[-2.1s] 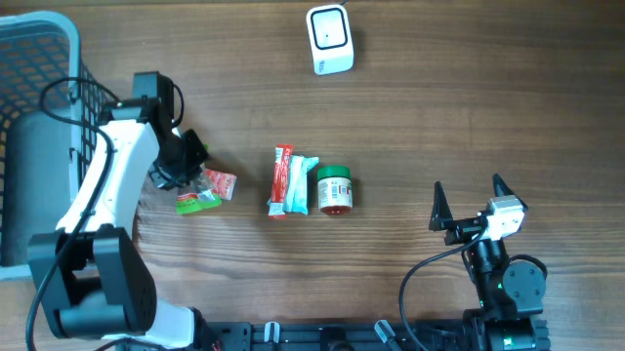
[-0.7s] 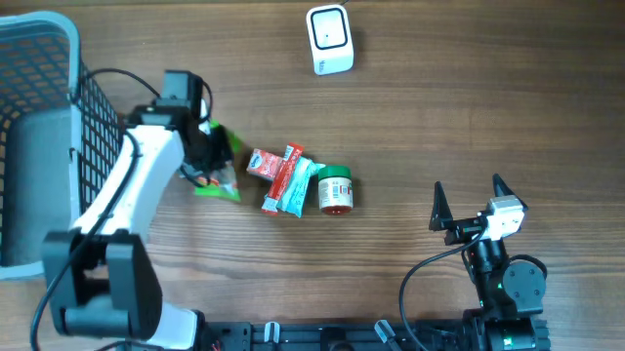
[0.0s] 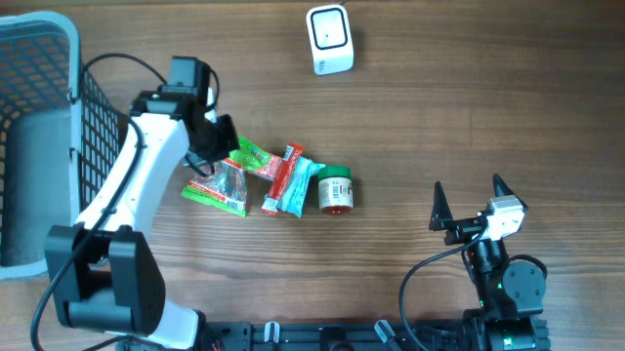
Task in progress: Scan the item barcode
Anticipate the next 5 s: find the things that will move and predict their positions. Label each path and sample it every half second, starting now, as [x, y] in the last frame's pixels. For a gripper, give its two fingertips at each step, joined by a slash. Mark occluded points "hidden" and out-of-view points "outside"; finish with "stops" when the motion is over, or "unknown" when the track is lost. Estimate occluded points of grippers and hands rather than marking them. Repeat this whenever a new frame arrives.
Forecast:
robot's left gripper: [228, 154]/[228, 153] [237, 168]/[251, 167] [231, 162]/[233, 162] [225, 153]/[232, 150] [227, 168]/[230, 167] [214, 134]/[241, 125] [230, 147]/[274, 131] [197, 146]/[244, 128] [183, 140]/[229, 120] [170, 128]/[216, 109] [173, 117]/[220, 103]
robot's right gripper: [438, 184]/[492, 176] [438, 184]/[492, 176] [438, 184]/[492, 176] [438, 184]/[492, 176] [438, 184]/[492, 176] [438, 184]/[492, 176] [438, 184]/[492, 176] [439, 184]/[493, 176] [439, 184]/[492, 176] [446, 178]/[498, 174] [452, 145]/[510, 150]

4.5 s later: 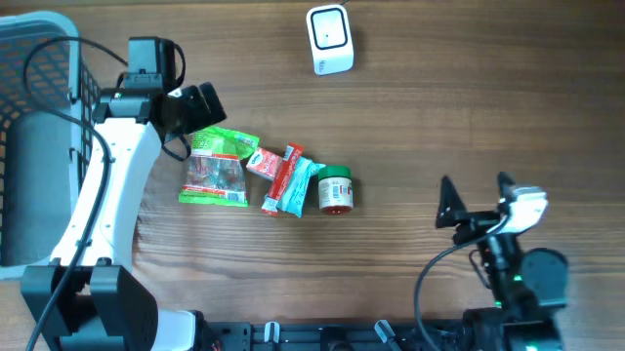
jar with green lid: [335, 189] [335, 189] [335, 189] [335, 189] [335, 189] [335, 189] [335, 190] [337, 192] [344, 189] [360, 162] hidden
robot's right gripper: [446, 178]/[498, 174] [452, 145]/[510, 150] [371, 125]/[410, 133] [318, 161]/[361, 158] [316, 159]/[354, 156] [317, 171]/[352, 167] [321, 176]/[353, 173] [320, 180]/[353, 176] [329, 183]/[358, 180] [346, 143]/[379, 142] [355, 140]/[388, 140]

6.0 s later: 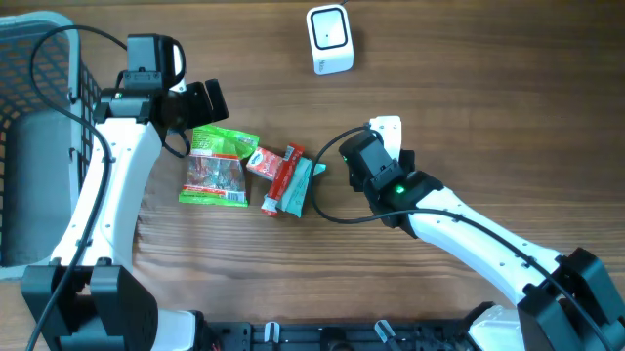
robot's right gripper: [361, 157]/[395, 156] [352, 166]/[398, 163] [362, 147]/[411, 144] [353, 174]/[397, 165] [355, 162]/[382, 156] [349, 162]/[388, 153] [352, 169]/[387, 162] [349, 172]/[381, 165] [354, 178]/[386, 172] stops

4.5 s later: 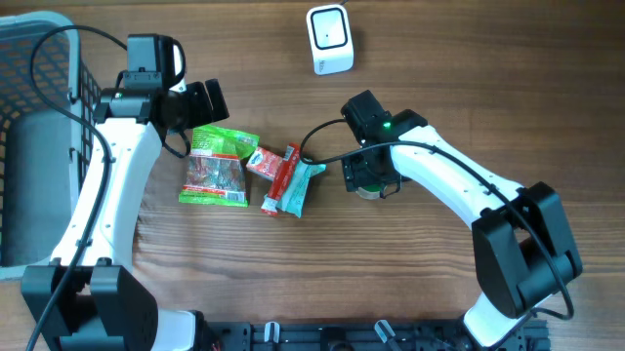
jar with green lid: [370, 181] [370, 181] [370, 181] [371, 182] [372, 183] [373, 184] [378, 128] hidden hidden [314, 17] [330, 9]
robot's right gripper: [354, 180]/[390, 174] [353, 180]/[389, 174] [352, 183]/[390, 176] [351, 183]/[388, 176] [355, 184]/[386, 179] [359, 187]/[387, 182] [360, 134]/[395, 126] [345, 85]/[382, 76] [305, 48]/[336, 42] [305, 7]/[335, 1] outside

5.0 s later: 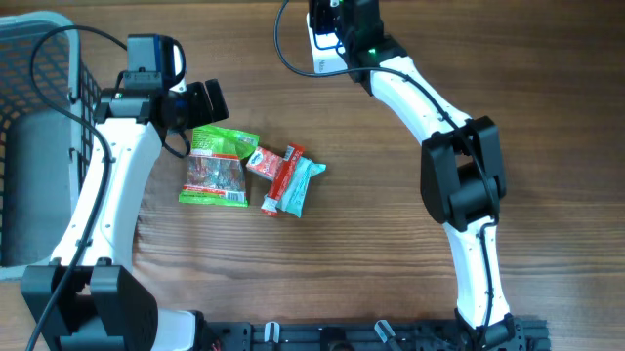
jar with green lid: [330, 9] [327, 7] hidden [436, 81] [477, 127] [509, 162] stops
robot's right gripper: outside outside [308, 4]/[336, 1] [405, 67]/[437, 67] [479, 135]/[507, 147] [493, 156]/[524, 173] [498, 145]/[539, 167] [456, 120]/[496, 134] [343, 135]/[384, 137] [272, 176]/[305, 177] [268, 187]/[286, 190]

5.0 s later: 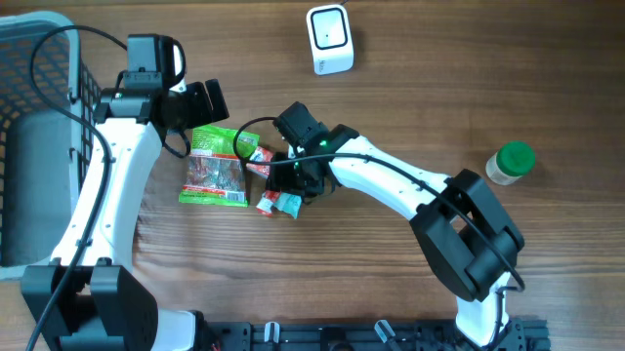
long red stick packet: [279, 180] [272, 190] [269, 194] [267, 195] [278, 181] [306, 165] [331, 176] [355, 188] [366, 192] [365, 190] [357, 187]
robot's right gripper: [268, 187]/[286, 190] [270, 184]/[284, 187] [267, 179]/[281, 183] [264, 180]/[279, 183] [268, 182]/[268, 182] [350, 158]/[350, 158] [359, 185]/[359, 185] [360, 188]/[360, 188] [364, 183]/[364, 183] [368, 183]/[368, 183] [357, 174]/[357, 174]

